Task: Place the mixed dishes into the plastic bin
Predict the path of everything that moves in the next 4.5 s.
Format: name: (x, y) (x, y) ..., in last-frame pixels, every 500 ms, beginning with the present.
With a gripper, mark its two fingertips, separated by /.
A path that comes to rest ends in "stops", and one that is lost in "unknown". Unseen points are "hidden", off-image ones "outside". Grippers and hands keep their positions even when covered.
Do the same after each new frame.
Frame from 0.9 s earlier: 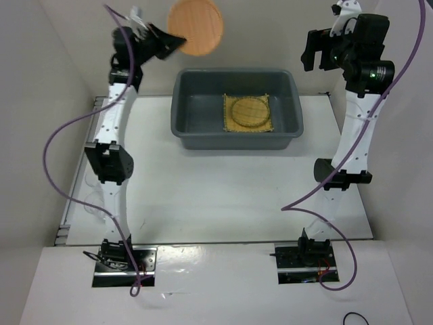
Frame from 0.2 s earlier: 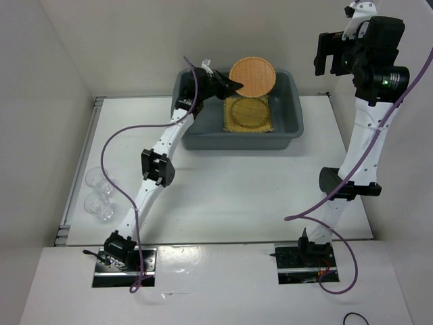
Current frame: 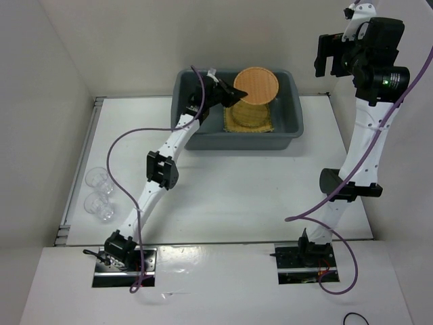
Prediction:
round orange woven plate: (256, 86) (250, 95) (249, 105) (249, 110) stops
robot's left gripper: (245, 93)/(245, 93) (241, 105)/(241, 104) (242, 110)/(243, 106) (243, 120)/(247, 108) (243, 128)/(248, 109) (248, 116)/(249, 96) (234, 103)/(240, 85) (107, 120)/(131, 107) (104, 165)/(125, 154) (99, 180)/(117, 169)
robot's right gripper: (316, 63)/(347, 58) (316, 67)/(346, 62) (316, 67)/(346, 62) (316, 67)/(346, 62) (315, 64)/(345, 58) (313, 62)/(343, 55) (309, 65)/(337, 58) (302, 84)/(329, 77) (299, 83)/(324, 76) (285, 86)/(309, 78)

